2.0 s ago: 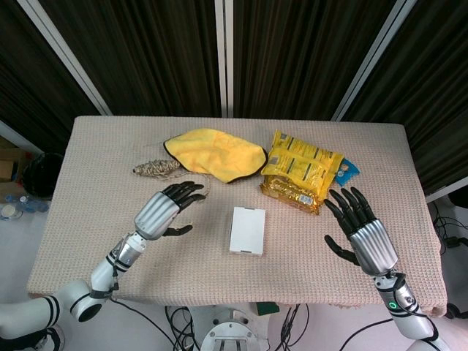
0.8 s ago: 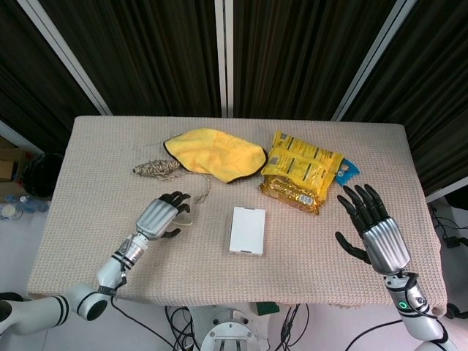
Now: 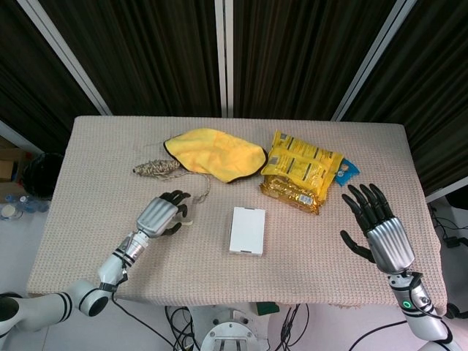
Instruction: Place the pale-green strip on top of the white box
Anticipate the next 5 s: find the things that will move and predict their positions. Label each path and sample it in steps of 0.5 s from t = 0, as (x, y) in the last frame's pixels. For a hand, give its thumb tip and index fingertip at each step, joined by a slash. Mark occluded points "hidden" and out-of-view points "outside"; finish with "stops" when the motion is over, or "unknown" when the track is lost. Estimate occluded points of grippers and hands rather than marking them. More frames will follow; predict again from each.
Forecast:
pale-green strip: (181, 223) (181, 223) (181, 223) (181, 223) (181, 224) (184, 224) (199, 220) (237, 226) (246, 220) (250, 220) (252, 221)
left robot hand: (181, 224)/(184, 216) (181, 224)/(183, 219) (180, 225)/(181, 221) (180, 225)/(180, 222) (179, 226)/(179, 223) (180, 224)/(181, 221) (196, 222)/(196, 219) (230, 226)/(231, 223) (241, 220)/(241, 217) (246, 220)/(246, 217) (248, 219)/(248, 217)
right robot hand: (341, 231)/(343, 195) (341, 229)/(344, 192) (342, 229)/(345, 192) (342, 228)/(345, 191) (342, 228)/(345, 191) (343, 228)/(346, 191) (345, 227)/(349, 190) (354, 226)/(362, 188) (361, 224)/(369, 186) stops

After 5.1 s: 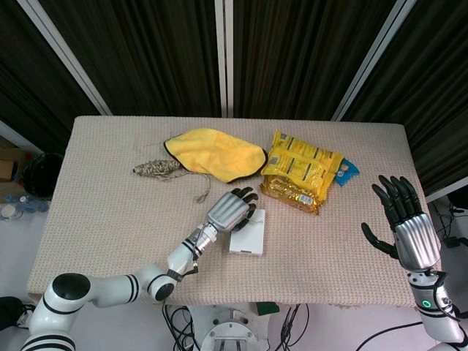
left robot hand: (248, 219)/(249, 217) (247, 218)/(255, 210) (244, 219)/(250, 214) (242, 219)/(246, 216) (208, 210)/(211, 199) (156, 195)/(158, 172) (124, 195)/(126, 169) (122, 197)/(123, 171) stops
right robot hand: (363, 224)/(373, 184) (362, 224)/(371, 185) (360, 225)/(368, 186) (357, 226)/(365, 188) (347, 229)/(344, 196) (331, 234)/(311, 209) (303, 236)/(284, 215) (282, 239)/(260, 221) (273, 242)/(254, 226) stops

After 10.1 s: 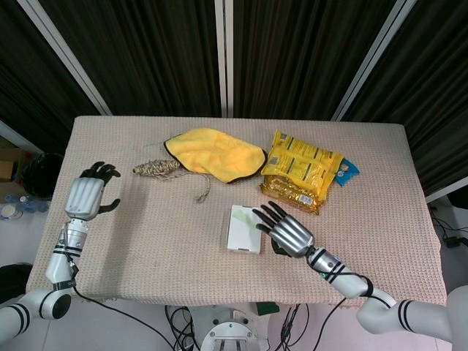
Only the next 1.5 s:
left robot hand: (119, 200)/(120, 175) (118, 200)/(119, 175) (116, 199)/(117, 175) (110, 199)/(110, 174)
right robot hand: (272, 240)/(256, 226) (272, 240)/(256, 226) (275, 239)/(258, 224) (293, 227)/(273, 208)

